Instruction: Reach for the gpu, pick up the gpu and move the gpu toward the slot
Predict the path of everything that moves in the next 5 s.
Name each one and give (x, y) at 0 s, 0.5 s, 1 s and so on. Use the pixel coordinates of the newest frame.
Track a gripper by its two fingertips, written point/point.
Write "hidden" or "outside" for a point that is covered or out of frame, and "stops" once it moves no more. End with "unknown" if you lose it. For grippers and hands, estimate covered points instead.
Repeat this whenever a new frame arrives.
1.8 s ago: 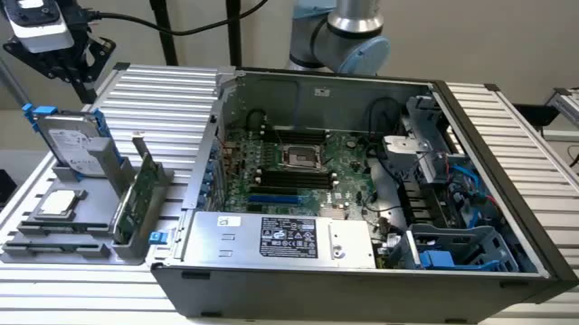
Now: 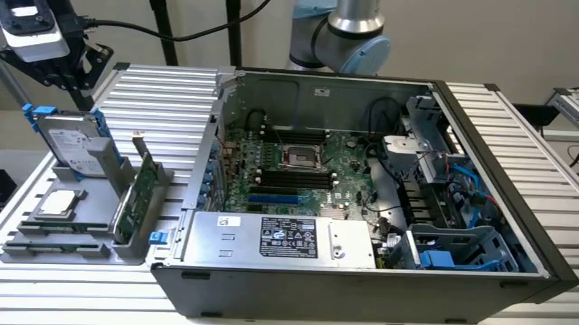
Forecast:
black two-finger gripper: (84, 110)/(90, 108) (83, 121)/(90, 119) (88, 131)/(95, 129) (97, 139)/(103, 137) (99, 143)/(106, 141) (101, 147)/(108, 146) (102, 150)/(110, 148) (102, 150)/(110, 148) (101, 150)/(110, 148) (94, 150)/(117, 149) (91, 152)/(121, 150)

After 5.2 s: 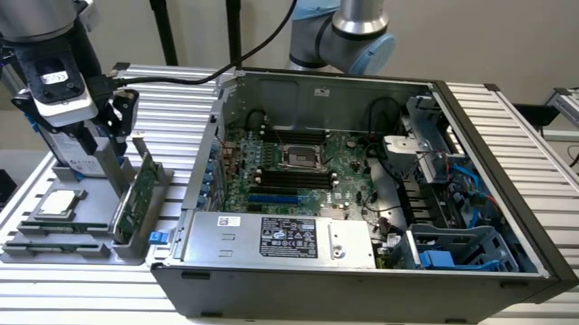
black two-finger gripper: (91, 153)/(121, 152) (94, 159)/(123, 157) (96, 163)/(125, 162) (99, 168)/(128, 166) (101, 172)/(129, 171) (103, 177)/(131, 175) (105, 182)/(133, 180) (106, 187)/(134, 185) (108, 191)/(136, 189) (111, 195)/(138, 193) (113, 197)/(140, 196)

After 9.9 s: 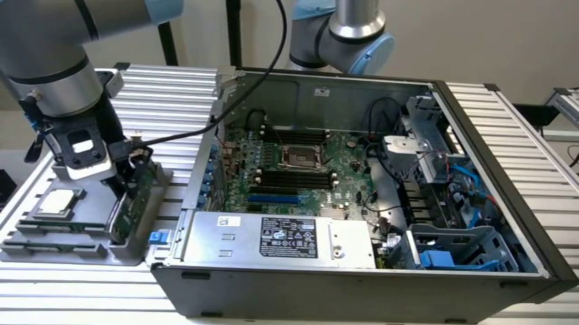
green graphics card: (133, 196) (131, 194) (128, 190) (126, 184) (123, 178) (121, 172) (122, 164) (128, 154) (134, 145) (144, 135) (158, 127)
black two-finger gripper: (121, 198)/(131, 196) (119, 195)/(129, 193) (117, 190)/(127, 188) (115, 182)/(126, 181) (114, 175)/(124, 173) (112, 167)/(123, 165) (113, 158)/(125, 156) (119, 146)/(131, 144) (124, 135)/(138, 133) (134, 122)/(148, 121) (148, 111)/(164, 110)

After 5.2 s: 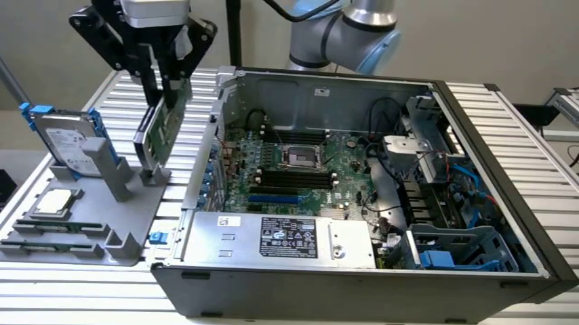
green graphics card: (164, 125) (182, 122) (201, 122) (219, 123) (239, 123) (259, 123) (279, 124) (287, 124) (295, 124) (304, 124) (312, 124)
black two-finger gripper: (154, 107)/(170, 107) (174, 105)/(191, 104) (194, 105)/(211, 104) (214, 106)/(230, 106) (233, 107)/(249, 108) (253, 109)/(269, 110) (273, 111)/(289, 112) (281, 111)/(297, 112) (289, 111)/(305, 112) (298, 111)/(313, 112) (306, 111)/(321, 112)

